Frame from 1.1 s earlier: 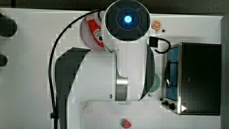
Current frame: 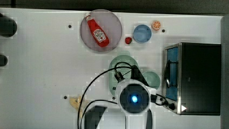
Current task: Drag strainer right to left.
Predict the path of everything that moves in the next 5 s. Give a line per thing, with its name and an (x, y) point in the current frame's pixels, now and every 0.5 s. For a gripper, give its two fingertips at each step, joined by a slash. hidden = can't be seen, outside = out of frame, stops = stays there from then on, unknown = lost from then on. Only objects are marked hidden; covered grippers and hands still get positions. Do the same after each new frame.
green oval strainer: (124, 77) (124, 77) (124, 77) (120, 77) (112, 78) (104, 78) (95, 78) (85, 77) (75, 77) (64, 75) (55, 77)
gripper: (130, 96)/(120, 80) (122, 90)/(118, 74) (118, 79)/(116, 64) (112, 85)/(111, 72) (104, 84)/(102, 70) (95, 85)/(94, 71) (84, 84)/(84, 69) (76, 83)/(76, 68) (62, 80)/(63, 66) (53, 80)/(53, 66) (48, 83)/(49, 69)

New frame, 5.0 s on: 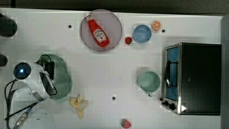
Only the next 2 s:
green oval strainer: (55, 77) (52, 77) stops
gripper: (48, 83)/(49, 69) (42, 81)/(44, 67) (41, 81)/(42, 67) (51, 83)/(50, 67) (68, 67)/(59, 47)

